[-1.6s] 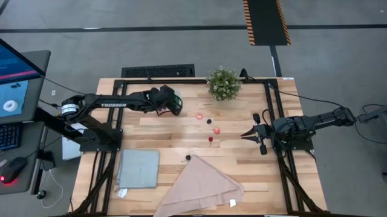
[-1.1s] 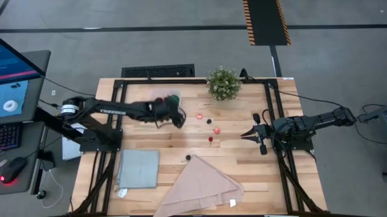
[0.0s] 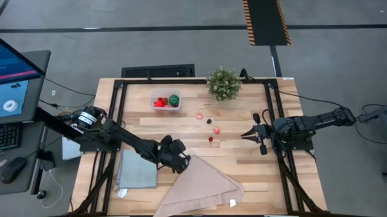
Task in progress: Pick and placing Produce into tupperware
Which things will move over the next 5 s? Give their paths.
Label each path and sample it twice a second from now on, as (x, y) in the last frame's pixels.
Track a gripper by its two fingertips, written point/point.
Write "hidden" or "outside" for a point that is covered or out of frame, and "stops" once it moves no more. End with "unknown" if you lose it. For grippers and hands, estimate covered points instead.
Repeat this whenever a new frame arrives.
robot's left gripper: (183, 148)/(188, 158) (185, 150)/(191, 161) (184, 147)/(190, 158) (184, 147)/(189, 155) (183, 148)/(187, 152) (184, 146)/(186, 149) (181, 134)/(183, 136) (170, 105)/(173, 108) (167, 94)/(169, 96) (166, 96)/(171, 100) (175, 97)/(180, 104)

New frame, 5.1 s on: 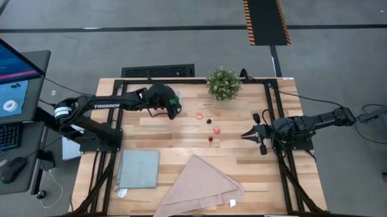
robot's left gripper: (176, 98)/(181, 106) (189, 106)/(193, 115) (197, 111)/(200, 119) (197, 112)/(201, 120) (198, 112)/(202, 120) (200, 116)/(201, 117) (200, 116)/(200, 116) (182, 100)/(183, 101) (169, 98)/(171, 100) (180, 102)/(185, 106) (198, 117)/(202, 123)

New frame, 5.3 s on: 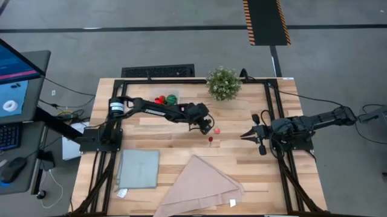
blackberry: (209, 121) hidden hidden hidden hidden (261, 102) (260, 101) stops
robot's left gripper: (205, 117)/(209, 123) (207, 118)/(211, 123) (209, 119)/(210, 121) (206, 114)/(207, 116) (185, 107)/(185, 107) (190, 119)/(192, 122) (205, 129)/(210, 139) (208, 133)/(212, 141) (209, 135)/(211, 139) (205, 130)/(206, 131) (184, 104)/(185, 104)

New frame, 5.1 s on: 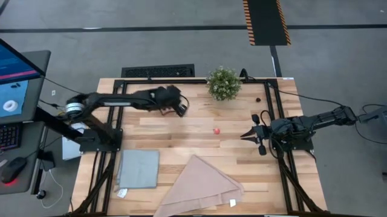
robot's left gripper: (180, 100)/(181, 101) (169, 97)/(173, 99) (178, 93)/(183, 97) (168, 113)/(169, 120) (163, 120)/(164, 128) stops
robot's right gripper: (241, 139)/(240, 137) (241, 139)/(240, 137) (241, 139)/(240, 137) (241, 139)/(240, 137) (241, 137)/(240, 135) (240, 133)/(239, 131) (243, 127)/(243, 125) (225, 113)/(226, 111) (218, 128)/(224, 119) (217, 135)/(221, 126) (215, 136)/(218, 128)

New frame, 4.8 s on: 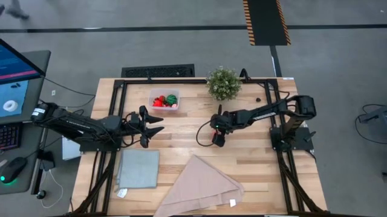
small pink peach: (216, 131) (216, 131) hidden hidden (169, 105) stops
robot's right gripper: (215, 137)/(218, 127) (215, 135)/(217, 130) (202, 129)/(203, 126) (176, 109)/(177, 106) (164, 98)/(167, 92) (183, 97)/(187, 90) (209, 104)/(214, 95) (231, 102)/(240, 95) (250, 101)/(261, 98) (249, 100)/(258, 99) (250, 102)/(259, 101)

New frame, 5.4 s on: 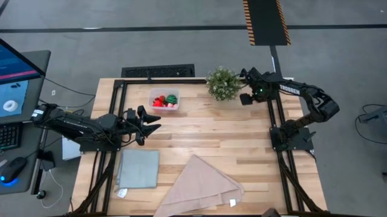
robot's right gripper: (248, 104)/(258, 102) (254, 108)/(262, 103) (252, 105)/(260, 100) (263, 97)/(273, 93) (263, 97)/(273, 97) (254, 100)/(263, 101) (254, 102)/(263, 105) (254, 105)/(264, 108) (256, 101)/(265, 105) (255, 98)/(263, 102) (255, 97)/(263, 102)

